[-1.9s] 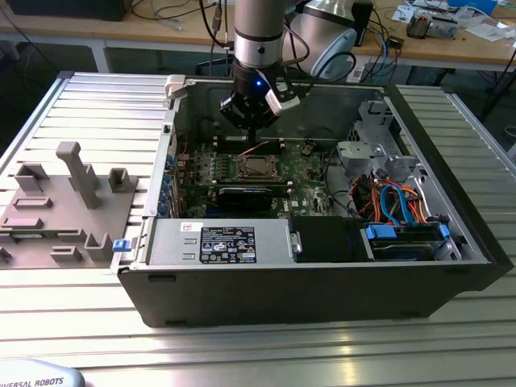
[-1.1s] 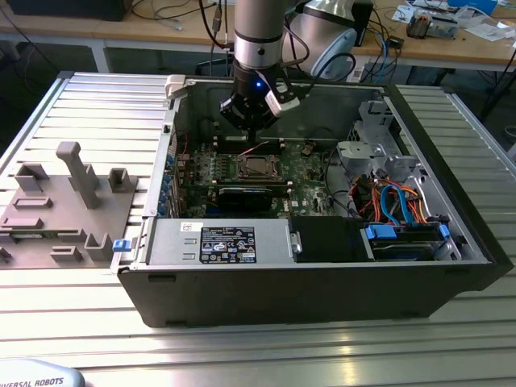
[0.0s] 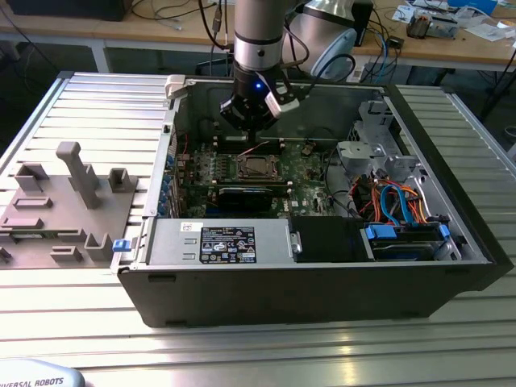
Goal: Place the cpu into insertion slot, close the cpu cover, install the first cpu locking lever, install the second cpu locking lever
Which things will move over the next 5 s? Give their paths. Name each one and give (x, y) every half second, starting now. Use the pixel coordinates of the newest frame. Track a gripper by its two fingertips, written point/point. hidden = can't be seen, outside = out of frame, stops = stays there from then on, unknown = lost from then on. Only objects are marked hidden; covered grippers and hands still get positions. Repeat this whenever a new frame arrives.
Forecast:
gripper: (250, 143)/(250, 143) (250, 142)/(250, 142) (250, 143)/(250, 143) (250, 145)/(250, 145) (250, 145)/(249, 145) (250, 146)/(249, 146) (250, 148)/(249, 148) (251, 149)/(250, 149) (252, 150)/(252, 150) (255, 152)/(254, 152) (257, 152)/(256, 152)

